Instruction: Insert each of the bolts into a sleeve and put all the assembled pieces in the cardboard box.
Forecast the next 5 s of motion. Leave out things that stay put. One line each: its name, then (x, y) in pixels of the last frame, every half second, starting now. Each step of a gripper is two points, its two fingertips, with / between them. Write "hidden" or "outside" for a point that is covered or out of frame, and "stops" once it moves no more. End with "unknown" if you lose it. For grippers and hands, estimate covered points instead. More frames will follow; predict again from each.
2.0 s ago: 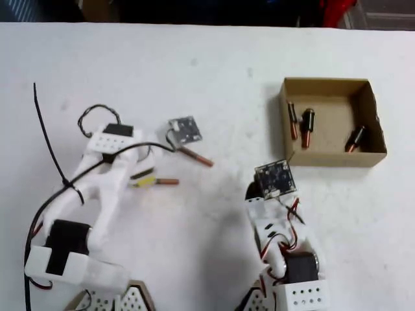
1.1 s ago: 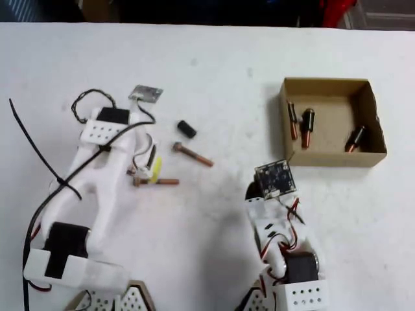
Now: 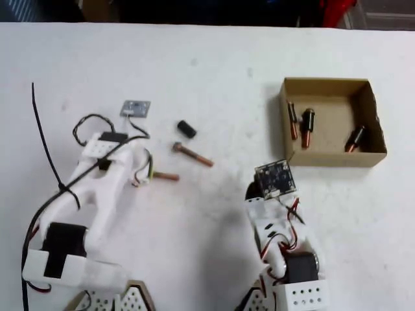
copper bolt: (157, 174) (158, 167) (158, 157) (159, 146) (159, 144) (159, 144) (158, 142) (157, 139) (156, 135) stops
left gripper: (133, 177)/(148, 178) (135, 164)/(151, 165) (136, 156)/(152, 156) (137, 149)/(152, 148) (137, 147)/(152, 146) (141, 146)/(156, 146) (143, 144)/(158, 145) (141, 141)/(156, 142) (139, 139)/(154, 140) (139, 137)/(154, 138) (139, 136)/(156, 134)

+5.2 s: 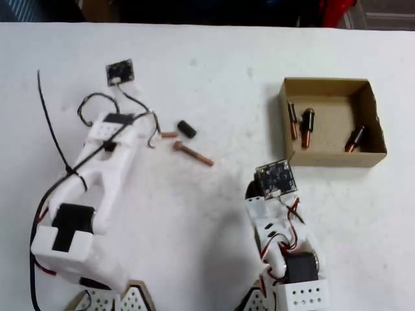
copper bolt: (156, 135) (156, 135) (156, 135) (156, 130) (149, 133) (141, 146) (137, 165) (137, 176) (139, 170) stops
left gripper: (139, 135)/(157, 132) (143, 136)/(166, 128) (146, 142)/(170, 134) (147, 137)/(169, 129) (142, 135)/(160, 129) (136, 145)/(149, 143) (132, 164)/(141, 165) (132, 173)/(141, 175) (134, 167)/(143, 170) (134, 161)/(160, 167) (135, 157)/(162, 161)

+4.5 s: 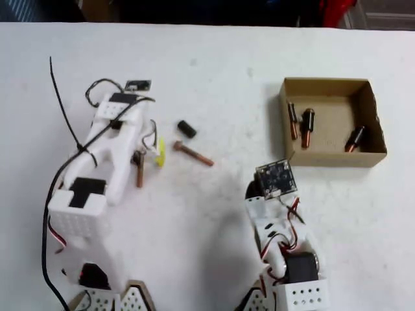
copper bolt: (141, 168) (141, 168) (141, 167) (141, 169) (137, 162) (128, 167) (123, 149) (126, 130) (159, 125) (179, 127) (183, 129)
black sleeve: (259, 179) (259, 179) (259, 179) (259, 179) (245, 174) (221, 179) (199, 178) (188, 170) (188, 172) (189, 172) (194, 168)
left gripper: (134, 161)/(160, 167) (135, 157)/(162, 161) (138, 154)/(147, 158) (139, 156)/(148, 161) (135, 148)/(143, 151) (126, 151)/(136, 153) (121, 137)/(132, 138) (120, 125)/(136, 124) (152, 119)/(169, 119) (171, 122)/(190, 123) (175, 124)/(194, 124)
right gripper: (252, 181)/(263, 178) (252, 181)/(263, 178) (252, 181)/(263, 178) (252, 181)/(263, 178) (237, 174)/(250, 169) (213, 180)/(226, 172) (190, 178)/(204, 168) (179, 170)/(194, 160) (179, 172)/(194, 162) (180, 172)/(195, 161) (184, 167)/(198, 157)

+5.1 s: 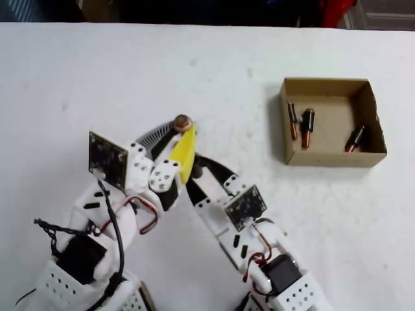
copper bolt: (183, 129) (188, 138) (194, 148) (197, 155) (200, 161) (202, 166) (208, 166) (234, 158) (262, 156) hidden hidden
black sleeve: (195, 167) (196, 166) (197, 165) (198, 165) (200, 165) (202, 165) (208, 164) (234, 157) (262, 155) hidden hidden
left gripper: (175, 124)/(194, 124) (180, 133)/(198, 134) (186, 142)/(203, 143) (184, 142)/(205, 146) (177, 138)/(204, 144) (170, 133)/(204, 142) (142, 123)/(175, 129) (120, 147)/(134, 149) (114, 170)/(121, 171) (116, 189)/(124, 190) (118, 203)/(125, 204)
right gripper: (185, 166)/(198, 155) (187, 165)/(200, 155) (189, 165)/(202, 155) (190, 164)/(204, 154) (191, 164)/(205, 154) (192, 163)/(206, 153) (198, 162)/(212, 153) (225, 153)/(240, 147) (253, 148)/(270, 144) (289, 133)/(305, 131) (323, 114)/(337, 115)

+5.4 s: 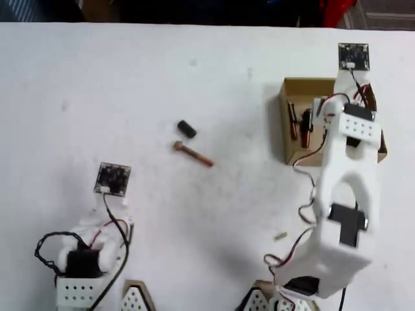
right gripper: (333, 113)/(346, 115) (322, 121)/(334, 120) (314, 118)/(334, 117) (309, 104)/(328, 101) (290, 94)/(308, 88) (249, 108)/(265, 99) (215, 123)/(229, 112) (203, 128)/(217, 116) (192, 132)/(205, 120) (182, 135)/(195, 123) (183, 135)/(194, 124)

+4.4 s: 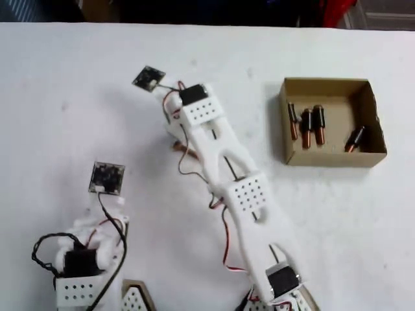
left gripper: (115, 203)/(122, 205) (115, 203)/(122, 205) (115, 203)/(122, 205) (115, 203)/(122, 205) (115, 203)/(122, 205) (115, 203)/(122, 205) (118, 202)/(125, 204) (118, 200)/(125, 201) (110, 190)/(117, 191) (107, 177)/(115, 178) (126, 166)/(134, 168)
right gripper: (182, 135)/(195, 123) (183, 135)/(194, 124) (183, 134)/(192, 124) (184, 133)/(191, 125) (199, 116)/(207, 108) (217, 106)/(226, 98) (248, 123)/(258, 116) (272, 141)/(282, 134) (264, 165)/(276, 159) (260, 178)/(271, 172) (257, 183)/(269, 178)

